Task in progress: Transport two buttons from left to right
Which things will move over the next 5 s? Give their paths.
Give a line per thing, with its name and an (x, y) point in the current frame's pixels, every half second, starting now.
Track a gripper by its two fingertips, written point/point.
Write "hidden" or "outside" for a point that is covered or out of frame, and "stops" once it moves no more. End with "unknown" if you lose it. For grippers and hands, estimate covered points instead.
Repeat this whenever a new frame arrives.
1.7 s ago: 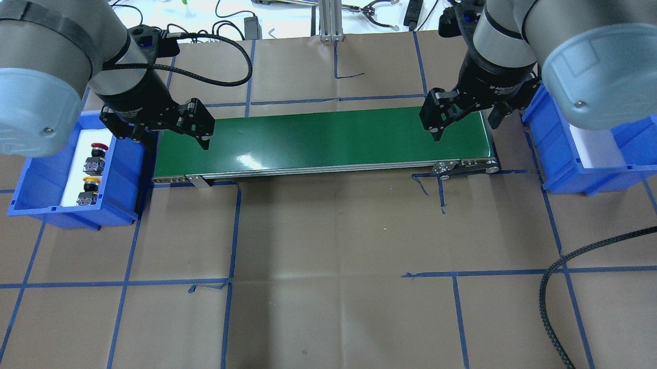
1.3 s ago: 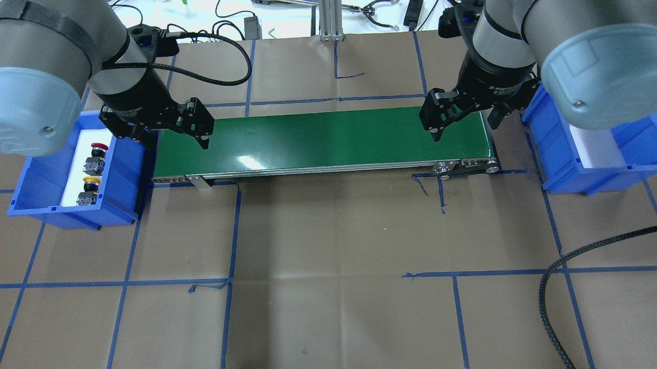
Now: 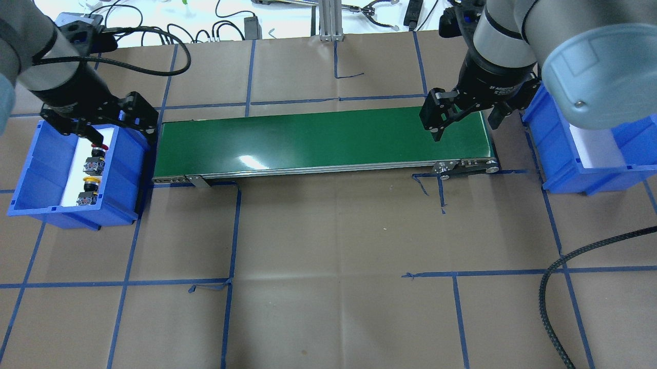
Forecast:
yellow push button: (89, 191) (89, 191) (89, 191) (89, 191) (89, 191) (89, 191) (89, 191) (89, 190) (79, 177) (77, 151) (76, 124)
robot's left gripper: (99, 143)/(148, 138) (25, 155)/(73, 150) outside/(43, 160) (23, 172)/(64, 169) (53, 184)/(90, 182) (68, 192)/(103, 190) (75, 198)/(108, 196) (85, 197)/(101, 196) (68, 182)/(84, 180) (35, 157)/(53, 155) (65, 127)/(83, 128)

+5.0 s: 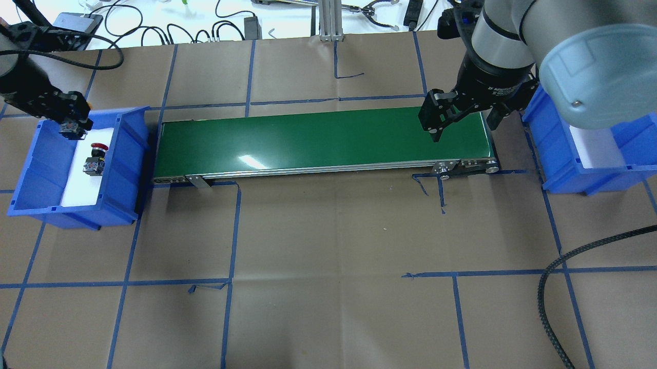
yellow push button: (76, 122) (134, 122) (181, 137) (195, 144) (199, 141) (204, 141) (214, 141) (221, 140) (231, 140) (241, 139) (250, 138)
robot's left gripper: (71, 126)/(89, 127) (143, 126)/(161, 127) (181, 144)/(197, 145) (193, 151)/(209, 153) (193, 145)/(209, 145) (183, 138)/(212, 138) (158, 114)/(198, 115) (140, 105)/(184, 105) (114, 101)/(158, 101) (53, 103)/(95, 106) (21, 123)/(61, 123)

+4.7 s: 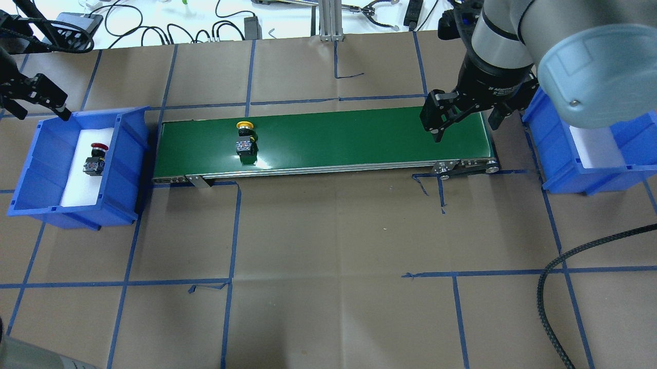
yellow push button: (245, 138) (254, 138) (262, 137) (270, 137) (278, 136) (286, 136) (292, 135) (298, 134) (309, 134) (317, 133) (326, 133)
red push button: (95, 159) (95, 159) (95, 159) (95, 159) (95, 159) (95, 159) (92, 156) (86, 150) (70, 135) (89, 123) (133, 124)
robot's left gripper: (27, 115)/(68, 116) (28, 126)/(67, 125) (47, 136)/(84, 136) (65, 151)/(100, 151) (77, 160)/(110, 159) (82, 159)/(111, 159) (90, 157)/(104, 157) (71, 145)/(86, 144) (41, 132)/(59, 131) (72, 120)/(91, 120) (133, 123)/(151, 122)

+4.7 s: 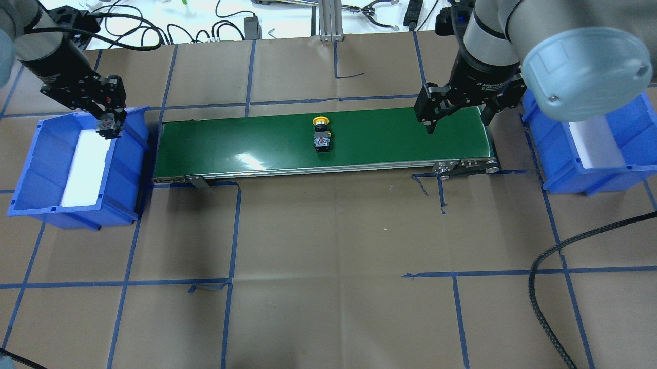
yellow push button: (322, 133) (330, 132) (340, 132) (349, 131) (357, 131) (365, 131) (375, 130) (386, 129) (395, 128) (404, 128) (442, 115)
red push button: (110, 120) (156, 129) (176, 138) (184, 141) (191, 143) (198, 143) (208, 142) (218, 142) (227, 141) (236, 141) (246, 140)
robot's left gripper: (104, 118)/(122, 118) (153, 128)/(171, 127) (173, 138)/(189, 138) (179, 139)/(195, 140) (180, 139)/(197, 140) (157, 118)/(195, 120) (140, 113)/(185, 112) (141, 135)/(191, 132) (141, 133)/(192, 130) (141, 124)/(192, 121) (146, 125)/(197, 121)
robot's right gripper: (431, 129)/(482, 121) (430, 123)/(480, 115) (431, 121)/(481, 114) (428, 121)/(477, 114) (420, 114)/(467, 108) (403, 102)/(445, 98) (384, 106)/(422, 105) (391, 112)/(429, 111) (393, 116)/(431, 116) (393, 125)/(430, 125) (398, 132)/(433, 132)

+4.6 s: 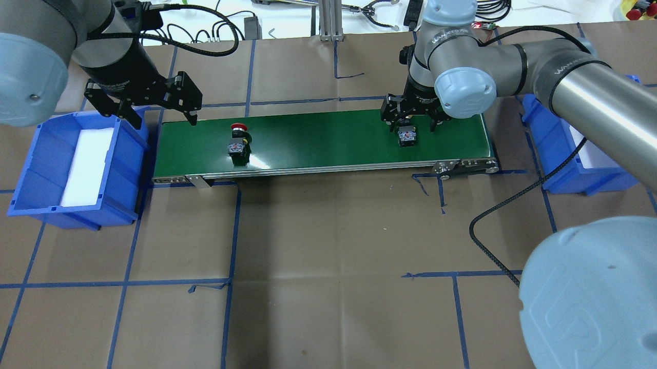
yellow push button: (407, 128) (451, 112) (496, 96) (539, 84) (573, 104) (603, 124) (601, 146) (600, 151) (595, 152) stops
red push button: (238, 140) (247, 140) (257, 140) (266, 139) (276, 138) (285, 137) (295, 136) (301, 136) (313, 135) (324, 134) (334, 133)
robot's left gripper: (142, 125)/(193, 121) (146, 125)/(197, 121) (147, 125)/(198, 122) (148, 126)/(198, 124) (149, 130)/(199, 129) (149, 131)/(199, 130) stops
robot's right gripper: (393, 127)/(430, 128) (402, 133)/(431, 132) (438, 112)/(454, 112) (540, 85)/(560, 84) (612, 101)/(632, 99) (590, 128)/(608, 126) (589, 149)/(606, 147) (587, 156)/(604, 155) (584, 159)/(602, 158) (587, 137)/(627, 134) (598, 106)/(643, 100)

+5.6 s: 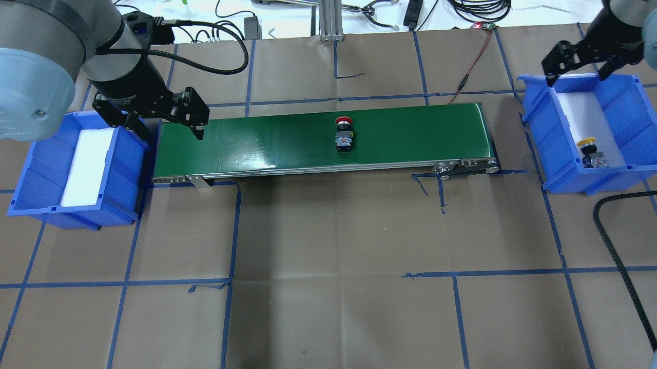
red push button: (344, 133) (355, 132) (365, 132) (375, 131) (385, 130) (390, 130) (400, 130) (410, 129) (419, 130) (439, 122) (475, 104)
robot's right gripper: (534, 80)/(584, 75) (470, 81)/(519, 78) (474, 81)/(524, 77) (473, 85)/(523, 81) (452, 108)/(497, 109) (422, 115)/(464, 117) (402, 112)/(441, 114) (400, 120)/(436, 121) (402, 128)/(433, 129) (423, 129)/(441, 129) (492, 93)/(512, 92)

